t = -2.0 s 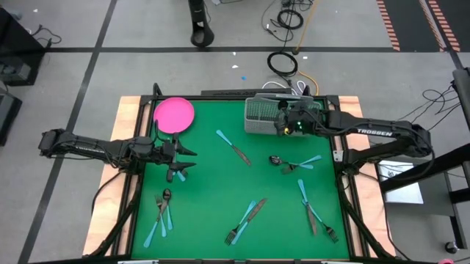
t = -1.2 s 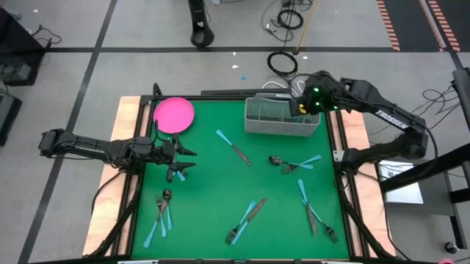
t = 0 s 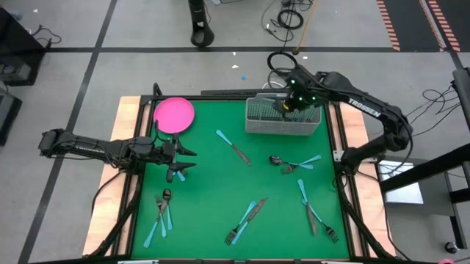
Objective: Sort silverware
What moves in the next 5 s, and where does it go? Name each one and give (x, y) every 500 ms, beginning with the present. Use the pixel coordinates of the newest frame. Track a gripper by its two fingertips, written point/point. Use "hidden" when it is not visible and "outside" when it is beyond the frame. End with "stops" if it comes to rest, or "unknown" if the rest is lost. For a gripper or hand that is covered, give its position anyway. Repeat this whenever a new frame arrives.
teal-handled spoon: hidden hidden hidden hidden (174, 158) (174, 158) (179, 152) (186, 144) (193, 138) (200, 144) (197, 153)
robot's left gripper: (197, 155)/(196, 165) (197, 155)/(196, 164) (197, 155)/(196, 164) (192, 156)/(193, 164) (172, 151)/(178, 155) (172, 153)/(178, 157) (174, 154)/(178, 156) (185, 149)/(185, 150) (197, 136)/(198, 136) (202, 141)/(202, 142) (201, 158)/(201, 158)
robot's right gripper: (284, 108)/(290, 107) (264, 92)/(267, 91) (240, 130)/(242, 124) (219, 159)/(221, 153) (215, 157)/(217, 150) (215, 160)/(216, 153) (216, 160)/(216, 153) (217, 160)/(218, 153) (221, 164)/(221, 156) (219, 156)/(218, 149) (218, 161)/(215, 154)

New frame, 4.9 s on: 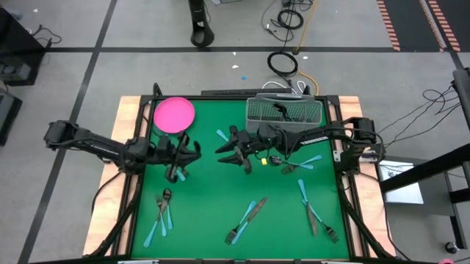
teal-handled spoon: (195, 152) (203, 155) (213, 156) (215, 157) (230, 147) (267, 121) (289, 107) (290, 110) stops
robot's left gripper: (201, 157)/(201, 157) (210, 160)/(210, 161) (219, 160)/(219, 160) (219, 160)/(219, 162) (218, 150)/(217, 159) (199, 145)/(198, 155) (192, 144)/(192, 153) (192, 144)/(192, 153) (192, 144)/(191, 153) (195, 146)/(195, 155) (194, 147)/(196, 155)
robot's right gripper: (218, 160)/(216, 153) (216, 164)/(213, 156) (217, 169)/(213, 162) (215, 165)/(215, 165) (224, 155)/(224, 155) (276, 112)/(276, 112) (291, 106)/(291, 106) (289, 111)/(289, 111) (289, 114)/(293, 112) (294, 106)/(298, 103) (276, 124)/(278, 119)

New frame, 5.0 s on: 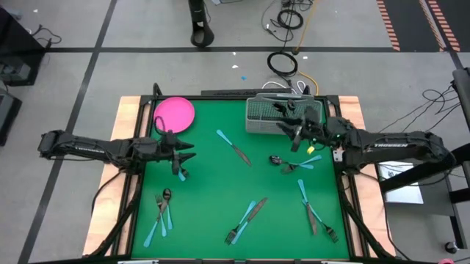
teal-handled spoon: (168, 208) (168, 208) (168, 208) (168, 208) (168, 208) (168, 208) (171, 205) (190, 187) (213, 171) (234, 169) (236, 165)
robot's left gripper: (194, 147)/(196, 155) (186, 176)/(189, 183) (164, 204)/(171, 209) (169, 202)/(175, 207) (164, 205)/(171, 210) (166, 207)/(173, 212) (169, 208)/(170, 209) (179, 201)/(179, 201) (217, 174)/(217, 174) (236, 174)/(236, 174) (237, 168)/(237, 169)
robot's right gripper: (276, 124)/(278, 119) (264, 147)/(265, 142) (262, 151)/(263, 146) (263, 153)/(264, 148) (262, 153)/(264, 148) (263, 153)/(264, 148) (263, 153)/(264, 147) (263, 153)/(264, 147) (251, 161)/(251, 156) (238, 162)/(238, 157) (238, 168)/(237, 162)

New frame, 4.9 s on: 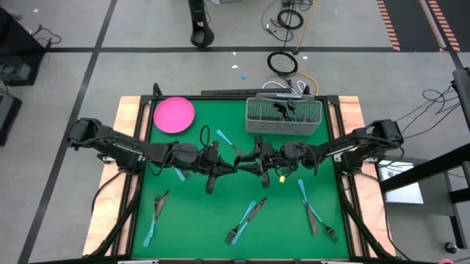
teal-handled spoon: (236, 166) (238, 164) (239, 162) (240, 160) (260, 143) (289, 109) (291, 104) (289, 109) (287, 112) stops
robot's left gripper: (237, 170)/(237, 170) (238, 168)/(238, 168) (240, 165)/(240, 166) (240, 164)/(240, 165) (232, 154)/(232, 161) (205, 142)/(207, 149) (202, 147)/(203, 154) stops
robot's right gripper: (238, 167)/(237, 161) (238, 166)/(237, 161) (238, 166)/(237, 160) (237, 163)/(237, 163) (249, 147)/(249, 147) (284, 103)/(284, 103) (289, 99)/(289, 99) (290, 110)/(290, 110) (285, 112)/(289, 110) (277, 129)/(281, 124) (277, 161)/(280, 156)

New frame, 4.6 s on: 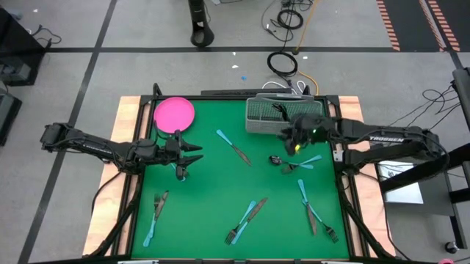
teal-handled spoon: (290, 164) (290, 164) (290, 164) (290, 164) (290, 164) (290, 164) (290, 164) (287, 162) (275, 153) (281, 131) (286, 109)
robot's left gripper: (203, 149)/(203, 156) (203, 149)/(203, 156) (200, 148)/(200, 155) (193, 144)/(194, 151) stops
robot's right gripper: (277, 138)/(280, 133) (280, 163)/(283, 158) (282, 165)/(284, 160) (281, 162)/(284, 157) (282, 163)/(284, 158) (283, 164)/(285, 159) (283, 165)/(285, 160) (284, 164)/(285, 162) (261, 153)/(261, 153) (253, 134)/(253, 134) (281, 102)/(281, 102)

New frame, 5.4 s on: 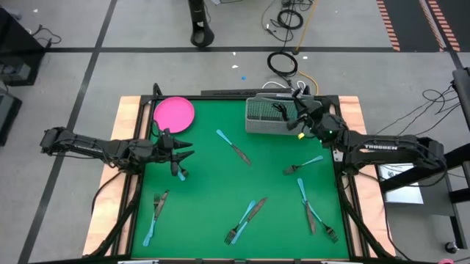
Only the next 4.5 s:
teal-handled spoon: (297, 103) (304, 100) (297, 111) (294, 111) (291, 112) (289, 112) stops
robot's right gripper: (294, 99)/(294, 99) (296, 106)/(296, 106) (293, 109)/(296, 108) (292, 102)/(297, 100) (277, 115)/(280, 111) (289, 103)/(289, 103) (286, 100)/(286, 100) (293, 103)/(294, 102) (279, 107)/(281, 105) (262, 137)/(263, 134)

